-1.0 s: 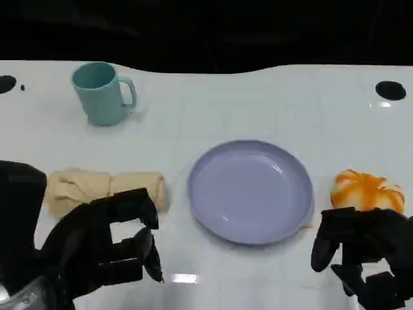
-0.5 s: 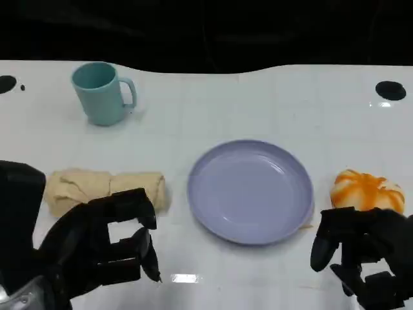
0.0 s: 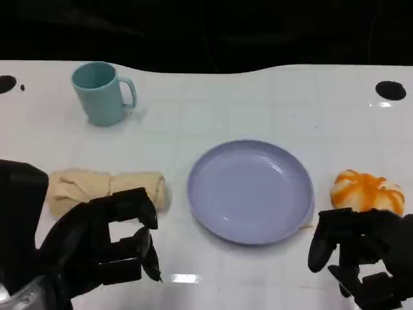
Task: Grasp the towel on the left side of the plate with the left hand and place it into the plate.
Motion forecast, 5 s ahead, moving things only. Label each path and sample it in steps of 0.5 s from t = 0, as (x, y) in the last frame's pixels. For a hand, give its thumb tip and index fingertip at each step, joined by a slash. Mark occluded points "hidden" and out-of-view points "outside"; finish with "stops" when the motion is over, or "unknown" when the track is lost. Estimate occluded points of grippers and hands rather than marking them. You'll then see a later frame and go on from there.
rolled beige towel: (106, 192) (106, 192) (106, 192) (106, 192) (108, 190) (112, 185) (116, 180) (153, 173) (206, 169) (232, 182) (245, 178)
left black robot hand: (148, 229)/(155, 228) (150, 223)/(160, 198) (151, 223)/(163, 161) (133, 215)/(152, 154) (125, 210)/(141, 158) (127, 204)/(141, 157) (130, 199)/(142, 155) (166, 195)/(177, 149) (219, 194)/(230, 145) (245, 204)/(259, 160) (253, 201)/(271, 152)
right black robot hand: (328, 266)/(313, 271) (326, 264)/(311, 269) (322, 264)/(307, 269) (319, 265)/(304, 270) stops

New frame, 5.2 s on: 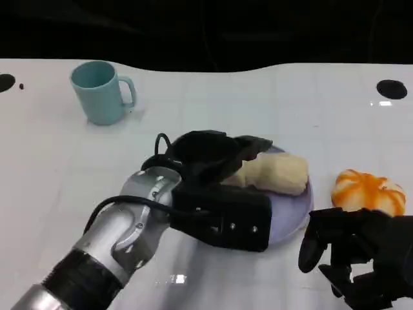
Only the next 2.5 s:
rolled beige towel: (248, 171) (247, 182) stops
left black robot hand: (252, 196)/(272, 143) (222, 191)/(248, 162) (192, 199)/(213, 194) (163, 221)/(175, 222) (157, 229)/(162, 226) (155, 232)/(162, 231)
right black robot hand: (319, 265)/(304, 271) (319, 265)/(305, 271) (321, 265)/(306, 271) (325, 265)/(310, 271) (330, 266)/(316, 272) (334, 265)/(319, 271)

